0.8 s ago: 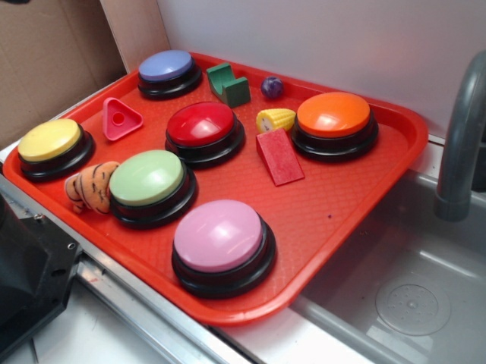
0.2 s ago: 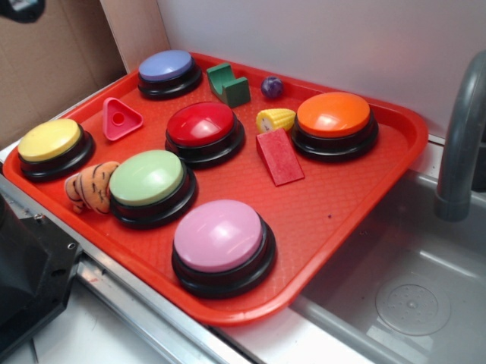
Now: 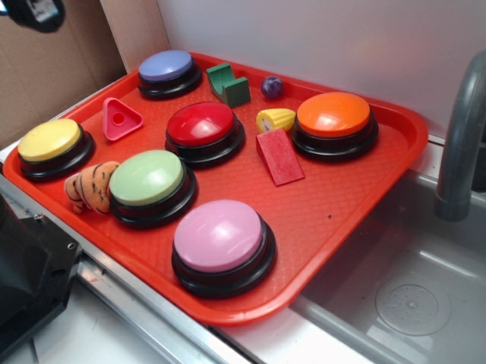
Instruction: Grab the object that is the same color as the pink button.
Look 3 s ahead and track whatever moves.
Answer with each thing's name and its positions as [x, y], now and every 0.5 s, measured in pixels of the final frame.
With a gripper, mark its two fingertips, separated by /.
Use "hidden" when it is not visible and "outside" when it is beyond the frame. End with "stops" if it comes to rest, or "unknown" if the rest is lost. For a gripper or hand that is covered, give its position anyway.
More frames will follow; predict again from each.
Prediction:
robot's right gripper: [17, 12]/[56, 24] [53, 43]/[95, 57] [79, 81]/[120, 93] [97, 106]/[137, 118] [99, 119]/[138, 130] [103, 127]/[138, 137] [111, 128]/[130, 133]

